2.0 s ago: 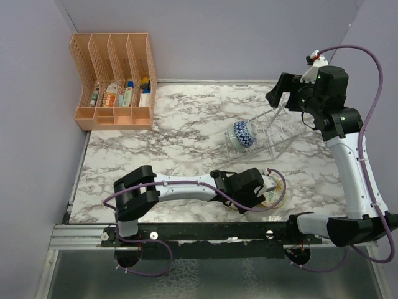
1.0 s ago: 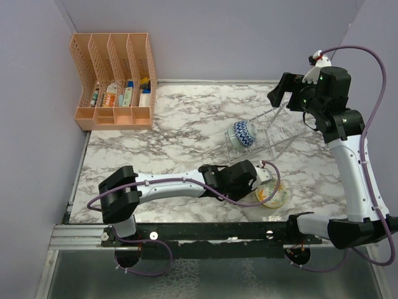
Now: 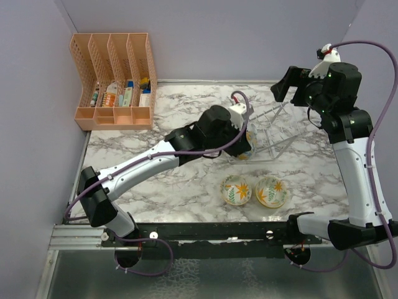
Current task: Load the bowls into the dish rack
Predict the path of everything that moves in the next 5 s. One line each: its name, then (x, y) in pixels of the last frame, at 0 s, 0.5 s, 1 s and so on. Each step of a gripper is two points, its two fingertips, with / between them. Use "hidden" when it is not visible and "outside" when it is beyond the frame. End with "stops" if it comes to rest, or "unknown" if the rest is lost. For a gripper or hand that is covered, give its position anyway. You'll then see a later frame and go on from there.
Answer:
orange and blue patterned bowl: (244, 142) (250, 130) (252, 122) (254, 121) (255, 123) (256, 125) (256, 128) (255, 129) (254, 130) stops
robot's left gripper: (251, 149)/(251, 149) (253, 123)/(253, 122) (246, 109)/(247, 109) (247, 112)/(247, 111) (249, 111)/(249, 110) (248, 114)/(248, 113) (247, 118)/(247, 118) (250, 119)/(250, 117) (248, 125)/(249, 114) (244, 128)/(249, 112) (236, 131)/(245, 115)
robot's right gripper: (273, 87)/(297, 89) (274, 77)/(299, 79) (274, 75)/(299, 77) (272, 76)/(296, 78) (271, 76)/(296, 79) (271, 79)/(295, 81) (270, 79)/(295, 81) (270, 80)/(295, 82) (269, 82)/(294, 84) stops

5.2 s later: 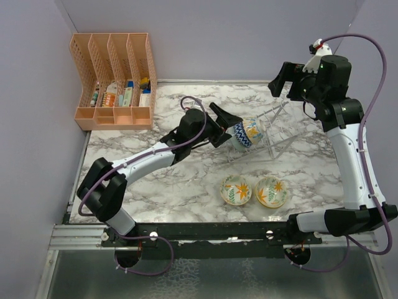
bowl with orange flowers and green leaves: (236, 190) (236, 190) hidden hidden hidden hidden hidden (256, 129) (262, 124) (265, 119) (269, 119)
robot's left gripper: (232, 135)/(242, 120) (229, 157)/(247, 163) (230, 186)/(239, 205) (239, 194)/(243, 211) (236, 199)/(238, 211) (238, 198)/(238, 199) (255, 164)/(255, 165) (267, 126)/(267, 126) (264, 118)/(264, 118) (265, 98)/(265, 98) (269, 103)/(269, 102)
robot's right gripper: (270, 84)/(294, 86) (270, 84)/(295, 86) (268, 88)/(292, 90) (269, 88)/(292, 90) (268, 91)/(292, 93) (268, 90)/(292, 92) (274, 81)/(299, 83) (282, 67)/(306, 71) (278, 66)/(302, 71) (276, 68)/(299, 72) (276, 69)/(299, 73)

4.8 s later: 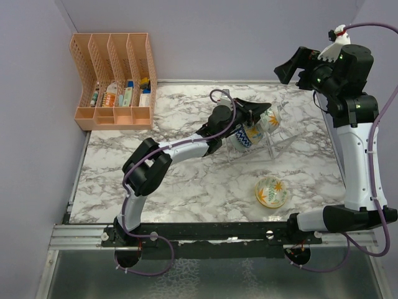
bowl with orange flowers and green leaves: (269, 118) (268, 121) (268, 122) (265, 125) (263, 126) stops
robot's left gripper: (269, 104)/(269, 104) (266, 105)/(266, 105) (265, 110)/(265, 109) (264, 112)/(264, 111) (261, 117)/(263, 113) (258, 120)/(262, 113) (249, 124)/(256, 116) (240, 126)/(252, 120) (261, 175)/(270, 195) (270, 197)/(271, 218) (273, 198)/(273, 217)
robot's right gripper: (276, 69)/(299, 73) (275, 71)/(298, 75) (274, 72)/(297, 76) (273, 74)/(295, 78) (273, 74)/(295, 77) (272, 75)/(294, 78) (273, 75)/(295, 78) (273, 76)/(295, 79) (276, 68)/(298, 72) (275, 70)/(296, 74) (273, 73)/(295, 77)

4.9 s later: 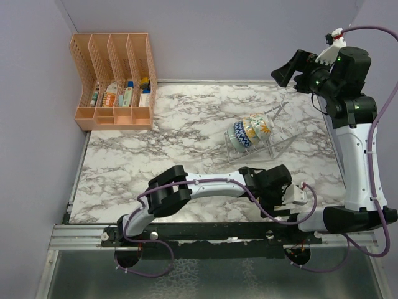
robot's left gripper: (274, 197)/(274, 217) (268, 203)/(268, 211) (263, 200)/(263, 202) (248, 198)/(248, 201) (236, 195)/(236, 199) (229, 187)/(231, 198) (217, 180)/(221, 198) (212, 178)/(217, 198) (208, 162)/(220, 177) (215, 172)/(226, 183) (217, 181)/(219, 183)
robot's right gripper: (273, 73)/(295, 77) (273, 73)/(295, 77) (273, 74)/(294, 78) (270, 81)/(291, 85) (269, 82)/(290, 87) (269, 83)/(290, 87) (269, 83)/(290, 88) (269, 83)/(290, 88) (268, 86)/(289, 90) stops

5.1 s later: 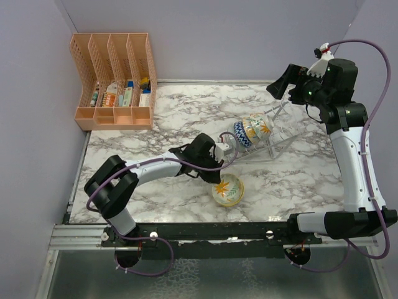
bowl with orange flowers and green leaves: (228, 189) (225, 176) (200, 178) (200, 178) (200, 178) hidden hidden hidden (216, 126) (263, 100) (269, 103)
yellow bowl with blue sun pattern: (228, 191) (237, 192) stops
robot's left gripper: (219, 181)/(220, 182) (216, 167)/(216, 167) (191, 171)/(191, 171) (185, 159)/(202, 168) (195, 167)/(207, 182) (203, 184)/(210, 196) (204, 188)/(205, 189) (213, 172)/(213, 173) (232, 127)/(232, 127) (261, 95)/(261, 95) (265, 96)/(265, 96)
robot's right gripper: (268, 87)/(289, 91) (268, 87)/(289, 91) (268, 88)/(288, 92) (267, 90)/(287, 93) (267, 90)/(287, 94) (267, 90)/(287, 94) (267, 90)/(288, 94) (267, 90)/(288, 94) (273, 70)/(294, 74) (276, 55)/(296, 59) (275, 55)/(296, 60)

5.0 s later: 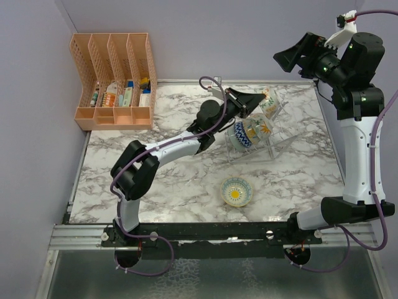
bowl with orange flowers and green leaves: (269, 103) (276, 106) (276, 113) (272, 120) (271, 122) stops
robot's left gripper: (264, 95)/(264, 95) (270, 98)/(270, 97) (271, 104)/(271, 104) (269, 113)/(270, 113) (269, 115)/(269, 114) (267, 120)/(268, 117) (263, 120)/(268, 111) (251, 124)/(262, 112) (246, 127)/(259, 116) (248, 123)/(261, 112) (249, 122)/(262, 111)
robot's right gripper: (276, 55)/(296, 60) (272, 60)/(292, 64) (272, 62)/(291, 67) (270, 64)/(289, 69) (270, 66)/(289, 70) (270, 67)/(289, 72) stops

